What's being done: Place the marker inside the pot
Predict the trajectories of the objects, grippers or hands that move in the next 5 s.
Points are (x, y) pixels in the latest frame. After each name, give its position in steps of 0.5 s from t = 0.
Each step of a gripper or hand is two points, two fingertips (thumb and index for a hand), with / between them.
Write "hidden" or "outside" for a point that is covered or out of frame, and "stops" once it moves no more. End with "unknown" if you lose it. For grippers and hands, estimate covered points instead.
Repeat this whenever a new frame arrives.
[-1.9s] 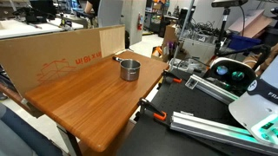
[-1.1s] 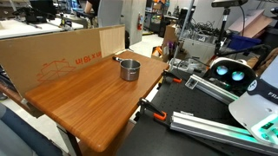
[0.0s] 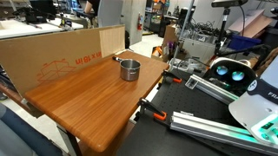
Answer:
operator's hand: outside outside outside outside outside outside (252, 32)/(246, 36) outside outside (265, 1)/(259, 2) (258, 10)/(252, 12)

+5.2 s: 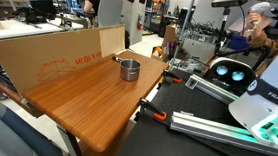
white marker with black cap: (122, 61) (122, 61) (122, 61) (122, 61) (122, 61) (122, 61) (122, 61) (122, 61) (120, 57) (119, 52) (118, 45)
operator's hand: (255, 14)/(248, 16) (244, 30)/(239, 32) (241, 44)/(236, 44) outside outside outside outside (241, 57)/(237, 58) (242, 52)/(238, 54) (252, 37)/(247, 39) (264, 30)/(258, 34)
gripper: (142, 3)/(132, 2) (130, 21)/(120, 22) (125, 34)/(115, 36) (125, 45)/(115, 48) (125, 51)/(115, 55) (122, 55)/(112, 60) (120, 57)/(112, 61) (117, 58)/(114, 59) (116, 54)/(114, 55) (115, 49)/(112, 50) (113, 41)/(111, 41)

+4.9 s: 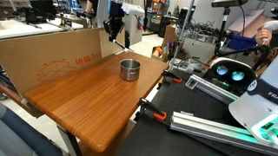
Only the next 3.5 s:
white marker with black cap: (118, 45) (119, 50) (122, 52) (128, 59) (128, 62) (128, 64) stops
operator's hand: (263, 30)/(257, 34) (269, 27)/(263, 30) (271, 28)/(265, 32) (271, 31)/(265, 35) (268, 34)/(262, 38) (267, 30)/(261, 33) (267, 18)/(261, 19) outside
gripper: (113, 41)/(111, 41) (113, 45)/(111, 45) (115, 46)/(113, 46) (122, 54)/(120, 54) (123, 55)/(122, 56) (128, 53)/(123, 57) (132, 45)/(125, 50) (140, 35)/(133, 40)

